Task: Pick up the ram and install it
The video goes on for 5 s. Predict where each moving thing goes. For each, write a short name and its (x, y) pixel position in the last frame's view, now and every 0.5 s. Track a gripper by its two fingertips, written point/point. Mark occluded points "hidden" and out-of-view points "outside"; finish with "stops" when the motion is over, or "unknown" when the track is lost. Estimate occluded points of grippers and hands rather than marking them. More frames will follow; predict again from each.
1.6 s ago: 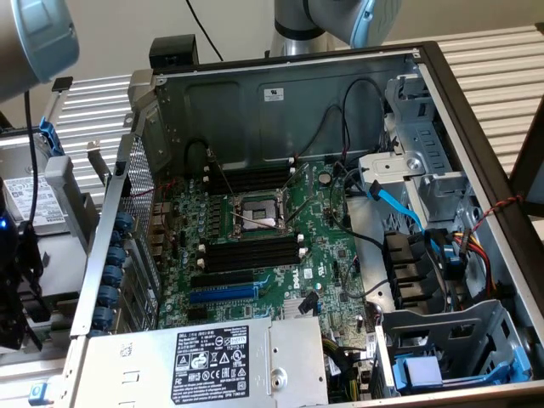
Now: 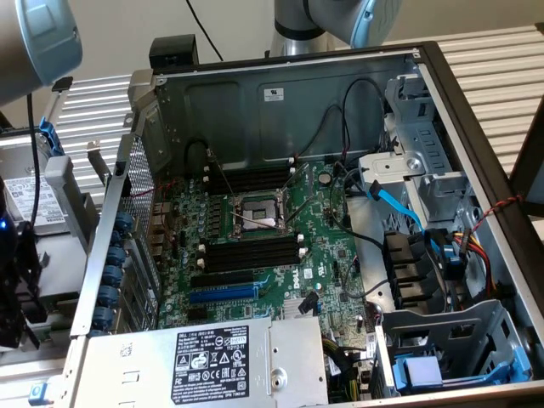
green RAM stick: (8, 339) (8, 339) (8, 339) (7, 336) (4, 321) (2, 305) (2, 290) (2, 273) (2, 256) (2, 242) hidden
black robot gripper: (17, 345)/(36, 323) (15, 341)/(28, 327) (14, 337)/(20, 331) (10, 332)/(16, 327) (4, 318)/(9, 313) outside outside outside outside outside outside

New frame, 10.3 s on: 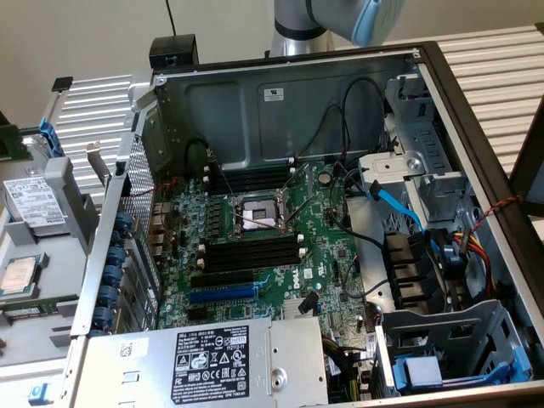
green RAM stick: (3, 144) (3, 139) (4, 135) (26, 129) (48, 124) (72, 118) (97, 113) (120, 110) (144, 106) (169, 103) (192, 98)
black robot gripper: outside outside (11, 134)/(14, 129) (36, 128)/(38, 123) (60, 121)/(62, 116) (85, 116)/(87, 111) (110, 111)/(111, 106) (135, 107)/(136, 102) (160, 104)/(161, 99) (186, 101)/(187, 96) (210, 97)/(210, 92)

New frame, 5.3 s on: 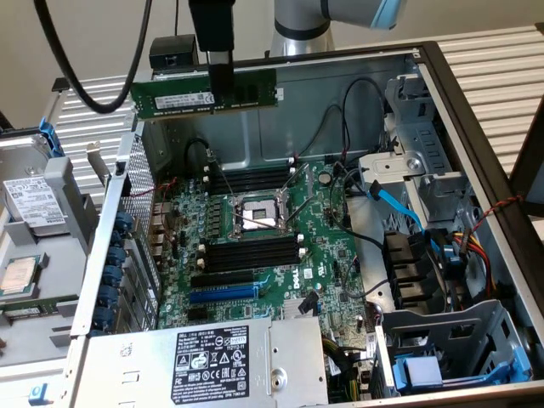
green RAM stick: (205, 94) (210, 88) (214, 82) (217, 75) (220, 70) (223, 66) (226, 61) stops
black robot gripper: (223, 94)/(223, 88) (228, 87)/(228, 82) (232, 80)/(232, 75) (234, 72)/(234, 68) (237, 68)/(237, 64) (241, 63)/(241, 59) (244, 59)/(244, 54) stops

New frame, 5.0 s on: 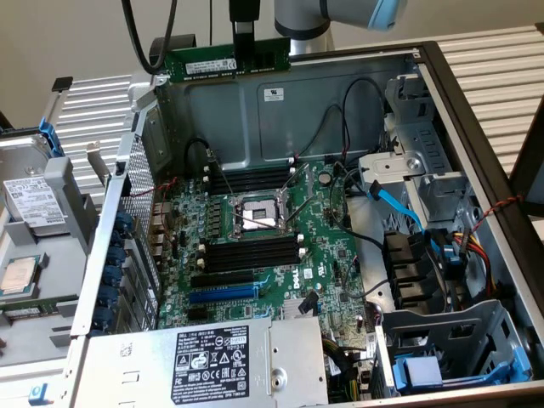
green RAM stick: (228, 60) (225, 62) (223, 66) (224, 73) (225, 82) (227, 92) (228, 101) (230, 110) (230, 118) (231, 127) (232, 135)
black robot gripper: (245, 58)/(245, 54) (243, 59)/(243, 55) (241, 64)/(241, 60) (240, 71)/(240, 67) (241, 80)/(241, 76) (242, 90)/(242, 86) (243, 99)/(243, 95) (244, 108)/(244, 104) (245, 116)/(245, 112) (246, 125)/(246, 121) (246, 133)/(246, 129)

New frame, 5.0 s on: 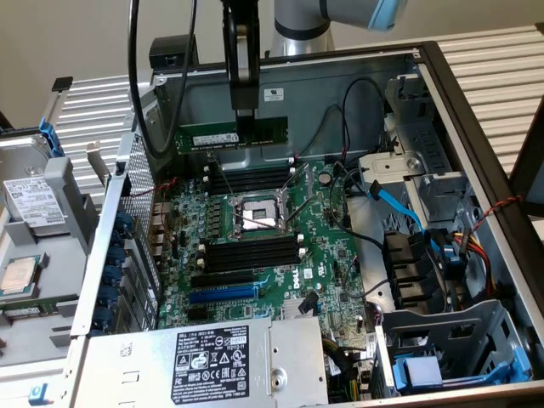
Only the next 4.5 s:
green RAM stick: (232, 135) (233, 144) (235, 153) (236, 161) (239, 168) (242, 176) (243, 182) (245, 188) (246, 192) (246, 195)
black robot gripper: (246, 133)/(246, 129) (247, 142)/(247, 138) (248, 151)/(248, 147) (249, 160)/(249, 156) (252, 167)/(252, 163) (254, 174)/(254, 170) (255, 180)/(255, 176) (256, 187)/(256, 182) (258, 191)/(258, 187) (258, 193)/(258, 189)

